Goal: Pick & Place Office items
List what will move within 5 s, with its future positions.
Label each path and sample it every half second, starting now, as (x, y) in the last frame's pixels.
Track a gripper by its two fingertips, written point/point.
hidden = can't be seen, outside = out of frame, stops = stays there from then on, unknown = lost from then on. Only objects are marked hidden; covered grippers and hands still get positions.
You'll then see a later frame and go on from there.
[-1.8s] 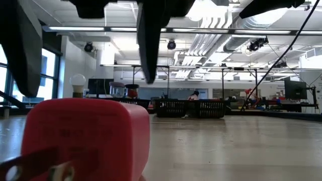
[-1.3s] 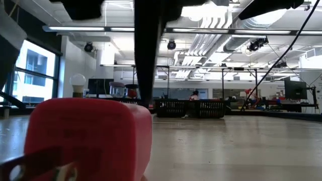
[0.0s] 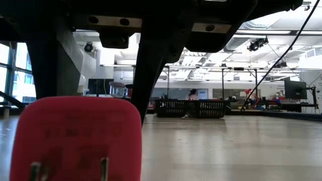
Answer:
red plug adapter: (77, 146) (65, 147) (169, 12) hidden hidden hidden hidden hidden hidden hidden (222, 32)
robot's left gripper: (115, 151)/(54, 152) (105, 146)/(51, 146) (166, 25)/(145, 33) outside outside outside outside outside outside outside outside
robot's right gripper: (229, 4)/(239, 20) (229, 4)/(239, 20) outside/(241, 23) outside outside outside outside outside outside outside outside/(195, 7)

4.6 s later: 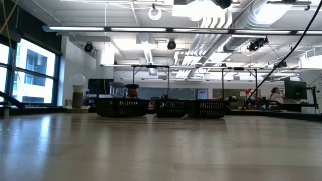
red plug adapter: hidden (222, 32) (211, 68) (203, 93) hidden hidden hidden hidden hidden hidden hidden
robot's left gripper: outside outside outside outside outside outside (65, 10)/outside outside (76, 12)/(70, 5) (67, 42)/(67, 42) (65, 40)/(65, 40)
robot's right gripper: outside (195, 11)/(203, 21) (202, 71)/(211, 70) (193, 96)/(201, 96) (187, 93)/(200, 93) (204, 81)/(212, 87) (247, 91)/(247, 91) outside (287, 15)/(287, 15) (272, 20)/(272, 20) (271, 20)/(271, 20)

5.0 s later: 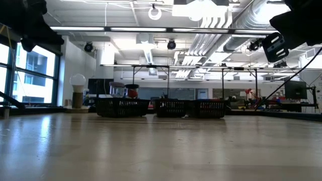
robot's left gripper: (65, 40)/(65, 40) (55, 40)/(55, 40) (39, 14)/(39, 14) (48, 22)/(48, 22) (45, 27)/(45, 27) (58, 37)/(58, 37) (73, 47)/(73, 47) (73, 47)/(73, 47) (74, 42)/(74, 42) stops
robot's right gripper: (271, 20)/(271, 20) (272, 20)/(272, 20) (272, 21)/(272, 21) (265, 27)/(265, 27) (266, 34)/(266, 34) (249, 46)/(249, 46) (237, 52)/(237, 52) (233, 59)/(233, 59) (231, 62)/(231, 62) stops

